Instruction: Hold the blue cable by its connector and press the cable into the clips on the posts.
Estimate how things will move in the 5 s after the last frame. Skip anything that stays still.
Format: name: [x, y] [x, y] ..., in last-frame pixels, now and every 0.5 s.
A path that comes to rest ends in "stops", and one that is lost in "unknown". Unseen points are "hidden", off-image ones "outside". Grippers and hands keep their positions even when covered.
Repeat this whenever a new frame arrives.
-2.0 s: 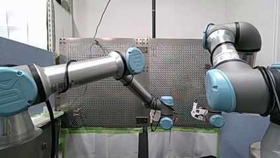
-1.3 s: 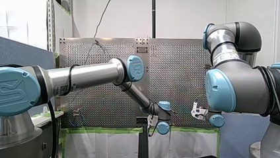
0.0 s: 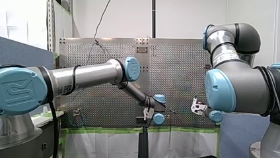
robot's left gripper: [161, 110] [161, 110] [161, 110] [162, 102] [160, 109] [167, 113] [173, 113] [173, 113] [173, 114] [173, 106] [167, 96]
robot's right gripper: [200, 106] [199, 112] [199, 110] [197, 110] [196, 111] stops

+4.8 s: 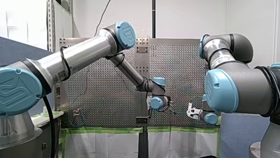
robot's left gripper: [168, 99] [166, 94] [165, 89] [161, 80] [158, 72] [153, 65] [150, 68] [142, 85] [137, 94] stops
robot's right gripper: [194, 111] [194, 111] [194, 112] [193, 112] [193, 111] [195, 106] [195, 97] [194, 86] [193, 91] stops

